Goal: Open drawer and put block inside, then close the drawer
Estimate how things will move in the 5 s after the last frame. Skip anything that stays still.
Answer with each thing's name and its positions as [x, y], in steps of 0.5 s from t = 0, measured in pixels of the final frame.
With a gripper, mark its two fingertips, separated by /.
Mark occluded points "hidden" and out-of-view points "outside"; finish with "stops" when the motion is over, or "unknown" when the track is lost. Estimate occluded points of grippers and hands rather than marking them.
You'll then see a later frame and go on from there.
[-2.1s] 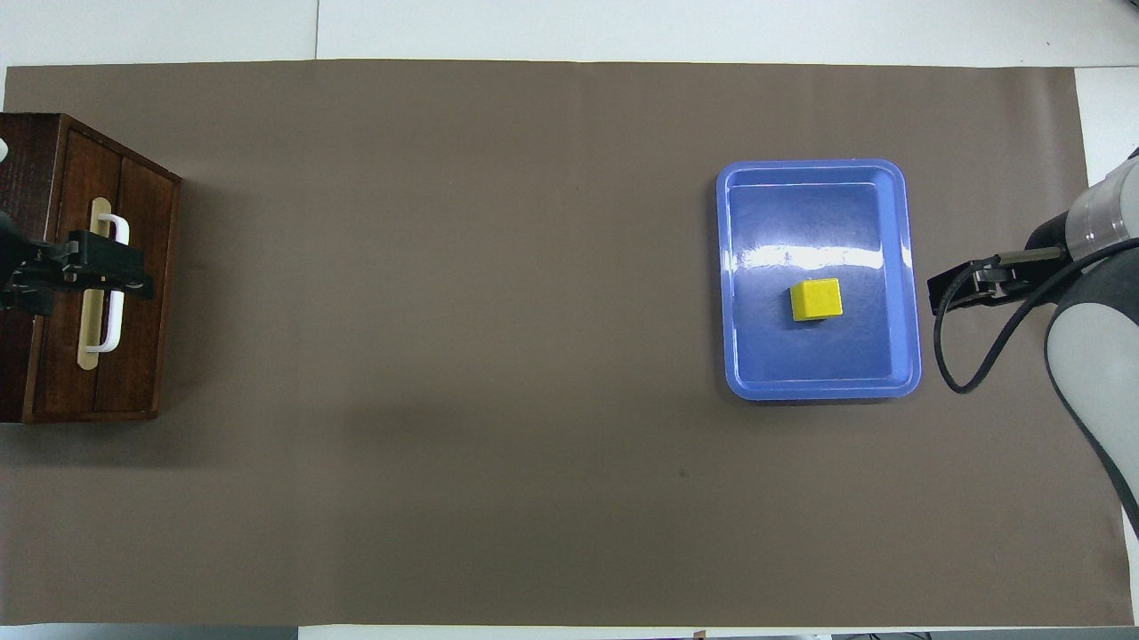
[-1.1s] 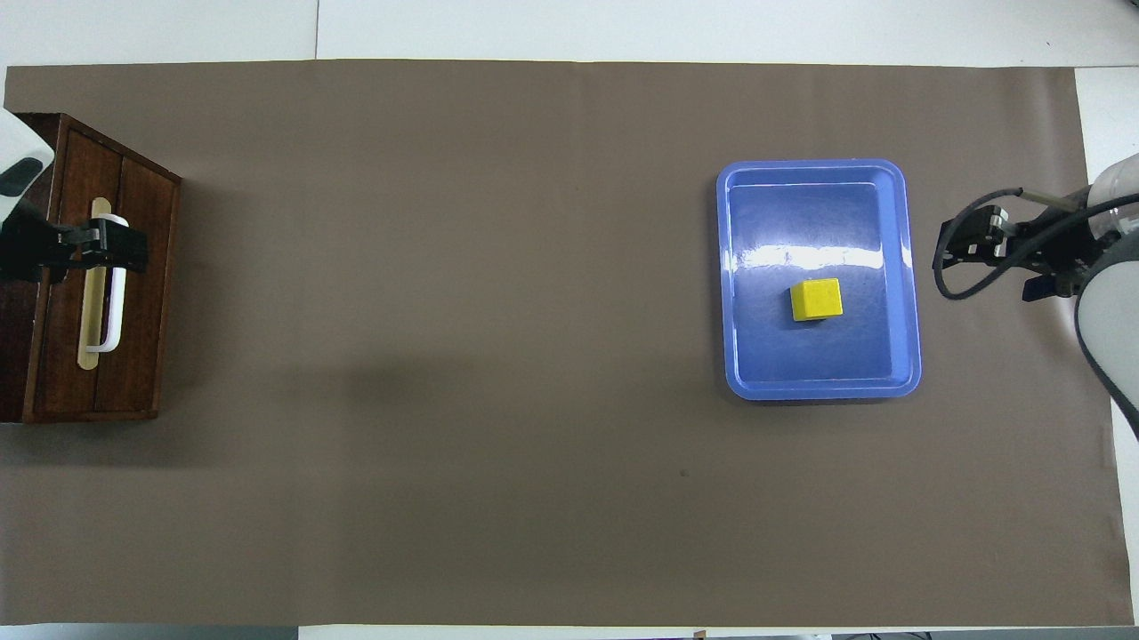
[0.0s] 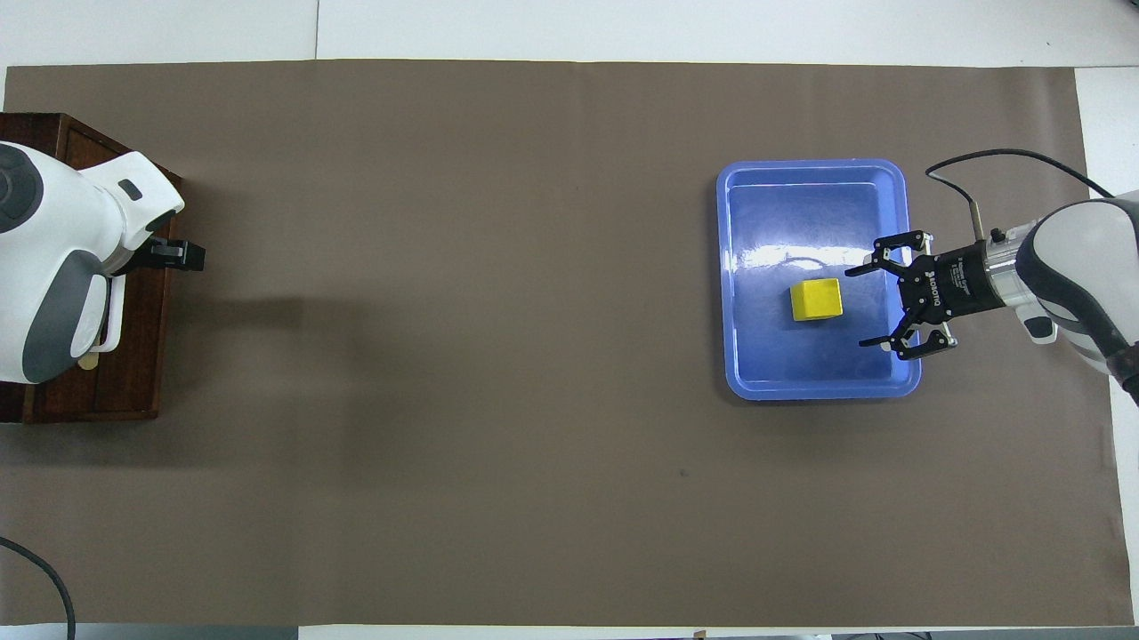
yellow block: [817, 299] [817, 299] [817, 299] [817, 299] [817, 299] [817, 299] [817, 299] [814, 285] [756, 239] [576, 239] [504, 277]
wooden drawer with white handle: [75, 277] [76, 277] [95, 277] [120, 277] [146, 277] stops
robot's left gripper: [183, 261]/[101, 252] [202, 266]/[124, 256] [260, 261]/[184, 251] [298, 260]/[224, 252] [345, 263]/[273, 259] [337, 258]/[265, 256] [326, 242]/[249, 246] [320, 196]/[247, 237] [325, 175]/[292, 251] [345, 173]/[344, 256] [437, 197]/[439, 274]
robot's right gripper: [860, 341]/[846, 277] [855, 321]/[845, 257] [830, 320]/[820, 257] [823, 324]/[812, 263] [824, 325]/[813, 264] [824, 330]/[815, 270] [821, 329]/[812, 275] [814, 312]/[808, 276] [772, 249]/[766, 207] [580, 264]/[579, 222] [512, 302]/[512, 260]

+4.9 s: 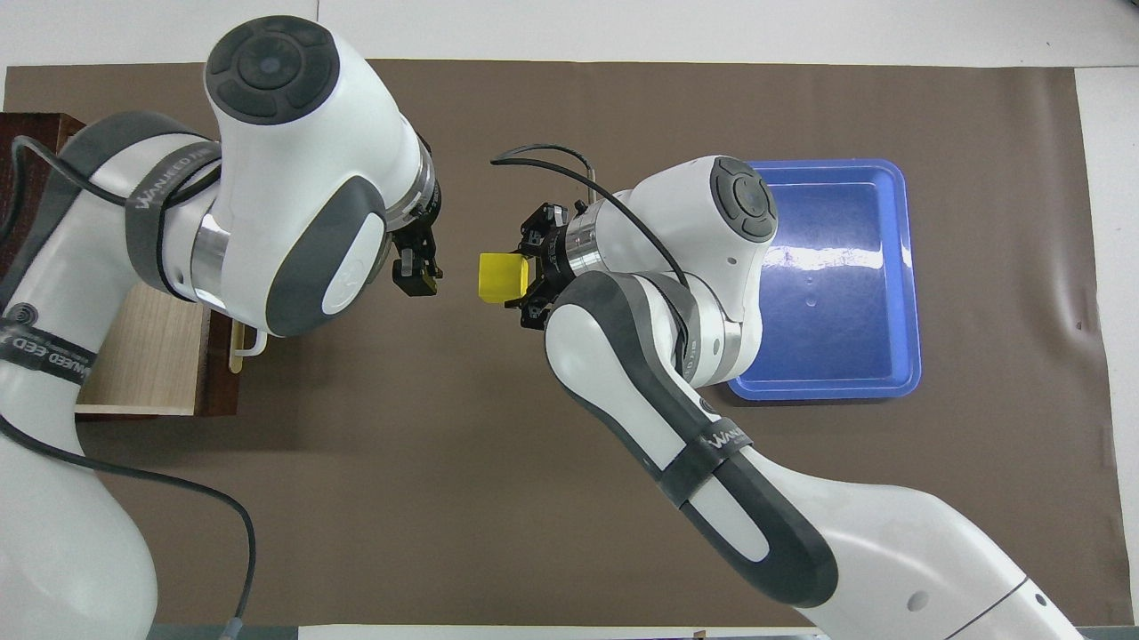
yellow block: [504, 277] [509, 275] [514, 272] [514, 275] [514, 276] [511, 276] [470, 266] [305, 229] [142, 221] [135, 265] [162, 297]
robot's left gripper: [431, 194]/[433, 271] [468, 211]/[467, 285] [496, 238]/[492, 309] [504, 253]/[501, 295] [504, 253]/[501, 294] [503, 253]/[500, 294] [481, 244]/[479, 286] [316, 200]/[311, 246] [99, 194]/[85, 242] [135, 249]/[130, 291] [159, 278]/[158, 319]
robot's right gripper: [511, 303]/[511, 261] [515, 297]/[516, 255] [515, 296]/[516, 254] [516, 299]/[517, 258] [516, 298]/[517, 257] [516, 299]/[518, 254] [522, 302]/[524, 240] [606, 273]/[598, 205] [786, 265]/[736, 207] [954, 299]/[863, 285] [1053, 314]/[959, 311]

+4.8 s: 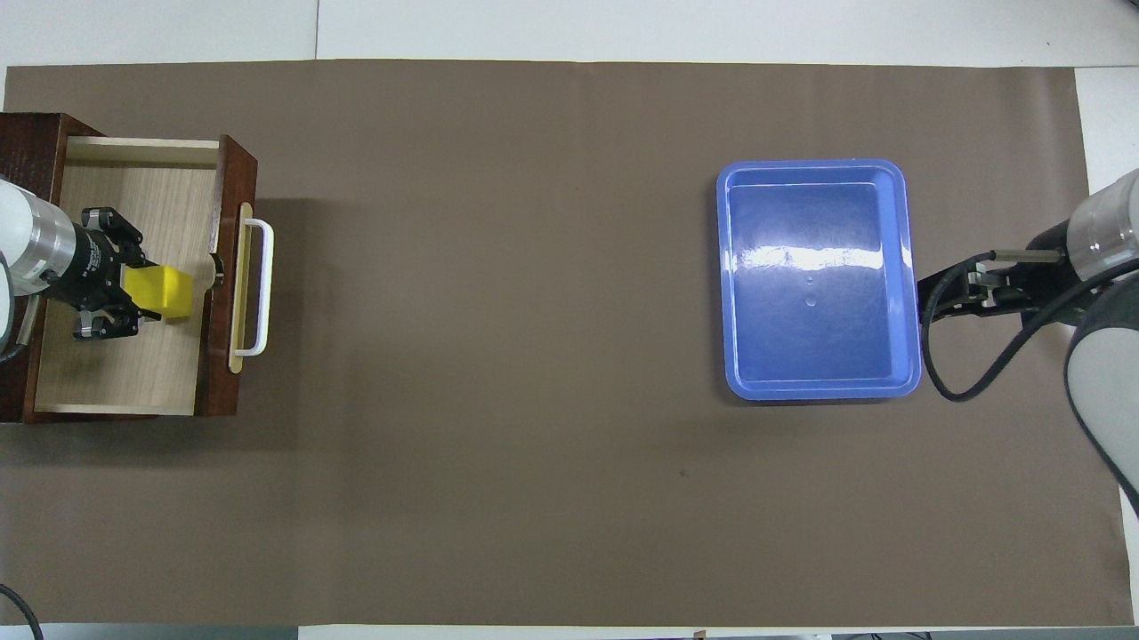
yellow block: [158, 293] [166, 302] [169, 302] [163, 302] [124, 300] hidden hidden hidden hidden hidden hidden
wooden drawer with white handle: [144, 277] [144, 277] [144, 277] [141, 277] [123, 277] [95, 277] [75, 277] stops
robot's left gripper: [154, 272]/[152, 314] [153, 268]/[152, 325] [211, 205]/[204, 286] [257, 237]/[244, 309] [215, 233]/[206, 305] [120, 226]/[113, 300] [76, 229]/[68, 303] [135, 241]/[74, 309] [162, 298]/[70, 333] [145, 300]/[49, 322] [146, 289]/[48, 305]
robot's right gripper: [1025, 316]/[929, 312] [1047, 302]/[956, 297] [1043, 300]/[951, 294] [1042, 286]/[947, 285] [1037, 285]/[943, 287] [1034, 285]/[940, 288] [1043, 285]/[949, 287] stops

